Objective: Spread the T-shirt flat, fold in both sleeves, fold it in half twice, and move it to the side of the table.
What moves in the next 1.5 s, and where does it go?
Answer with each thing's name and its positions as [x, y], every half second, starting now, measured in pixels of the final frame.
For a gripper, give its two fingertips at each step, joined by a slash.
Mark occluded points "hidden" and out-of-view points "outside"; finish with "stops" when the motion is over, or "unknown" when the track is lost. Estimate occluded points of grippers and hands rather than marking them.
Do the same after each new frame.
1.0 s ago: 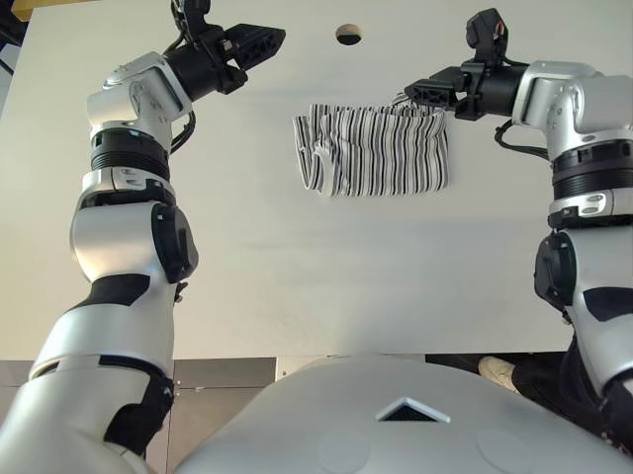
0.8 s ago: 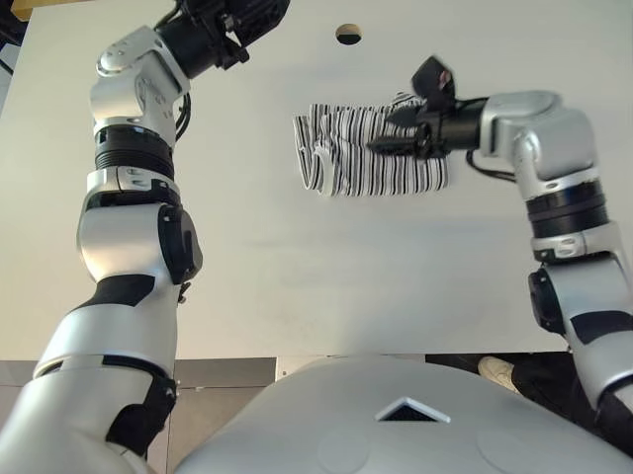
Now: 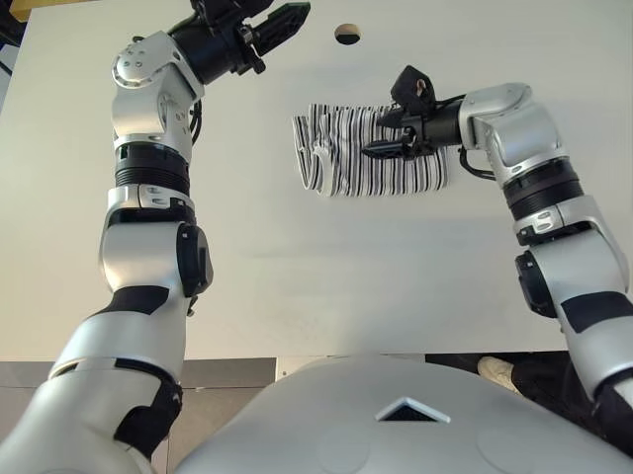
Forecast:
black-and-white striped T-shirt: [372, 149] [424, 133] [477, 118] [545, 133]
right gripper: [361, 150]/[377, 121] [419, 144]/[428, 126] [477, 138]/[479, 131] [544, 154]/[546, 148]

